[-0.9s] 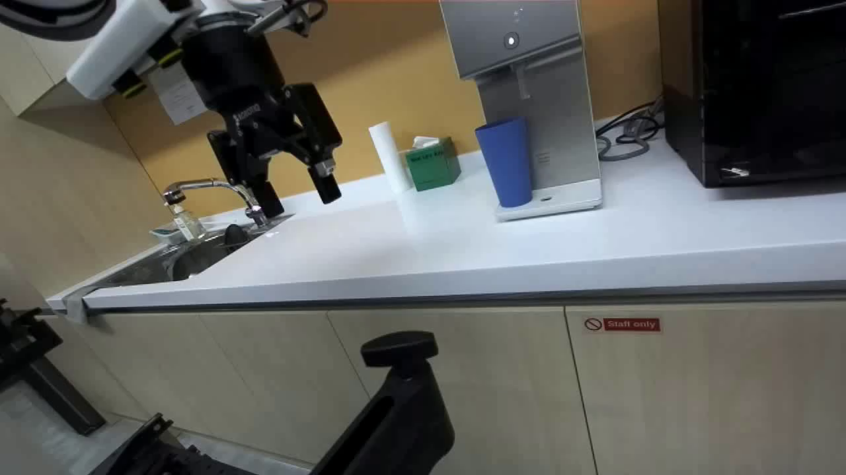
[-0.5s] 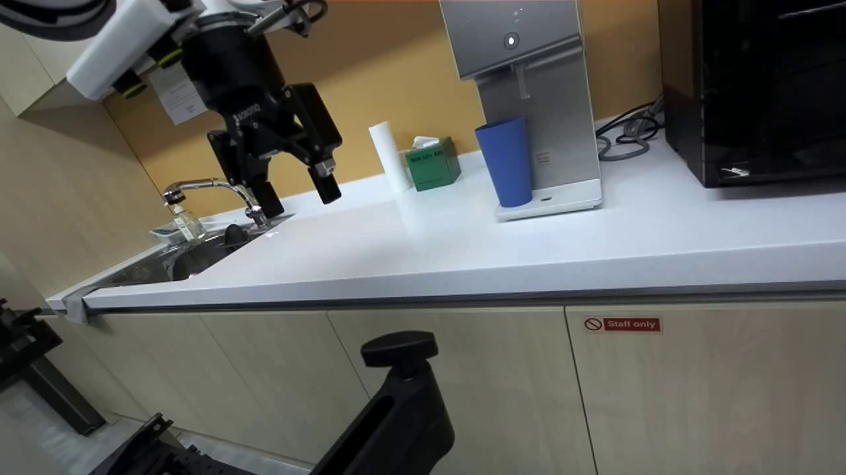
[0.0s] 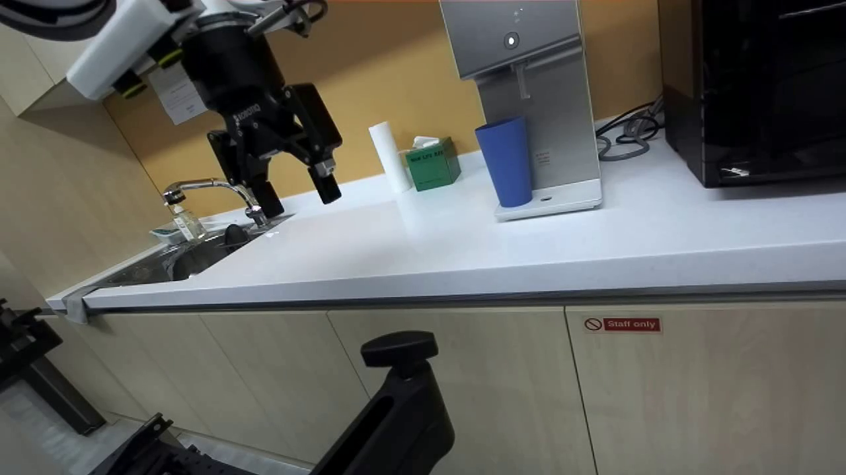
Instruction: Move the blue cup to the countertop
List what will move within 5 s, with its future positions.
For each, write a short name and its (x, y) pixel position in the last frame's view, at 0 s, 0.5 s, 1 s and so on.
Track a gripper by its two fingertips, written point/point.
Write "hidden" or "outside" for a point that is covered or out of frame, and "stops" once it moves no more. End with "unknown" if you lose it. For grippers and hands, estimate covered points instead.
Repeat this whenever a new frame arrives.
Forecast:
black two-finger gripper: (276, 215)/(329, 202) (333, 188)/(379, 170) (364, 179)/(404, 170) (393, 172)/(427, 171) (418, 165)/(453, 164) (443, 163)/(481, 160) (452, 160)/(489, 158) (463, 155)/(500, 151) (474, 150)/(511, 145) (480, 150)/(516, 146) (484, 152)/(518, 148)

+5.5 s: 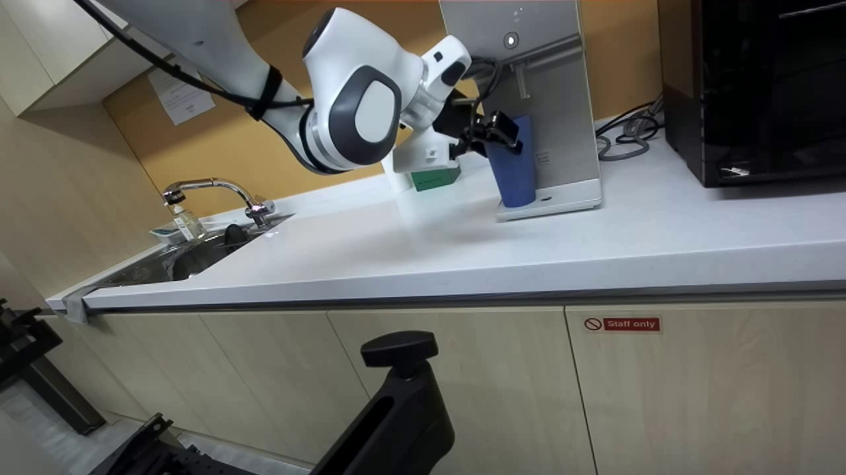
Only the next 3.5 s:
blue cup: (512, 160) (515, 167) (518, 174) (505, 180) (497, 185) (496, 189) stops
black two-finger gripper: (488, 153)/(520, 150) (490, 158)/(523, 156) (492, 164)/(527, 161) (479, 171)/(513, 168) (470, 177)/(504, 175) (468, 184)/(504, 181) (465, 193)/(504, 191) (463, 202)/(505, 200)

